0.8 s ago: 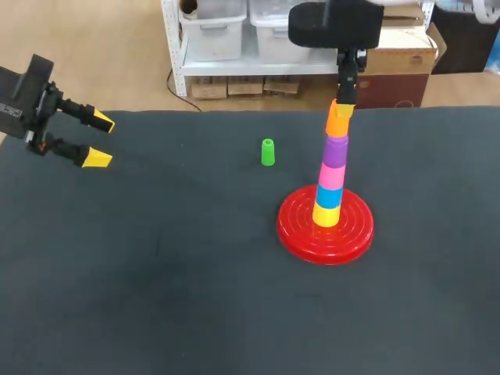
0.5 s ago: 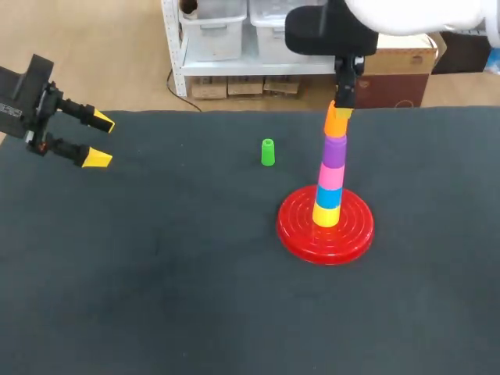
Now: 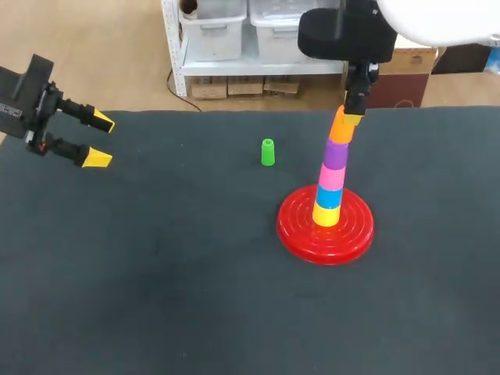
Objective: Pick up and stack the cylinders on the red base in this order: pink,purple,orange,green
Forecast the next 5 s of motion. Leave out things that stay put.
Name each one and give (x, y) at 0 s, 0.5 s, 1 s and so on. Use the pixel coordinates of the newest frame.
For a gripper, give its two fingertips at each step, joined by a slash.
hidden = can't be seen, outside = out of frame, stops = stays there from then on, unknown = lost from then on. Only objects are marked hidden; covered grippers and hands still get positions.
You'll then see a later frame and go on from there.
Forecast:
green cylinder: (268, 152) (268, 152) (268, 152) (268, 152) (268, 152) (268, 152) (268, 152) (268, 152) (268, 152) (269, 152) (270, 125)
robot's right gripper: (350, 121)/(351, 109) (348, 124)/(348, 112) (344, 131)/(344, 120) (342, 145)/(341, 116) (312, 128)/(311, 92) (272, 141)/(284, 113) (265, 154)/(280, 127) (257, 156)/(273, 130) (259, 154)/(275, 128) (264, 148)/(271, 137) (265, 127)/(269, 120)

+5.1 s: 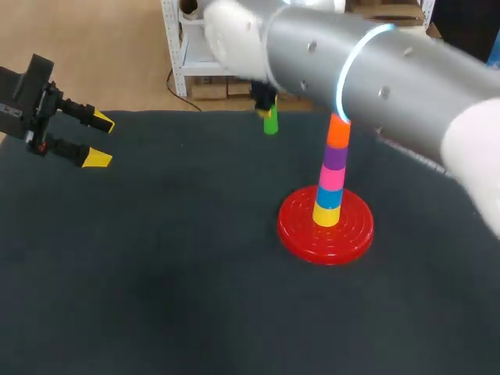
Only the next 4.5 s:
green cylinder: (270, 119) (302, 52) (338, 69) (341, 86) (344, 91) (350, 95) (351, 100) (345, 102) (342, 105) (341, 110)
robot's right gripper: (267, 114)/(271, 106) (299, 46)/(302, 37) (334, 61)/(338, 53) (341, 83)/(343, 74) (342, 85)/(346, 73) (352, 91)/(354, 79) (350, 93)/(351, 81) (344, 95)/(345, 83) (341, 99)/(342, 88) (338, 107)/(339, 97)

